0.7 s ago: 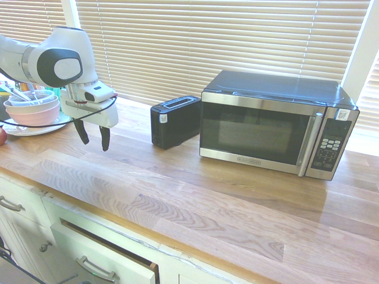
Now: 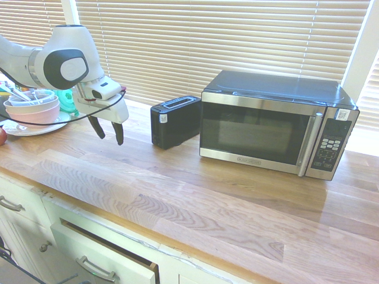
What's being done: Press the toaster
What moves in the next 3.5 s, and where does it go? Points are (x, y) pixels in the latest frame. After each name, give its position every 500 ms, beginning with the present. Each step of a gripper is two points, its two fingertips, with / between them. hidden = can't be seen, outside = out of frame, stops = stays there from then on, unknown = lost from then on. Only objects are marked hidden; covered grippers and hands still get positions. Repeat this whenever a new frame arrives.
gripper: (120, 141)/(103, 135) (137, 121)/(122, 117) (156, 104)/(140, 102) (160, 104)/(145, 102) (160, 105)/(146, 103) (159, 105)/(150, 103) (154, 105)/(153, 105) (153, 109)/(153, 109)

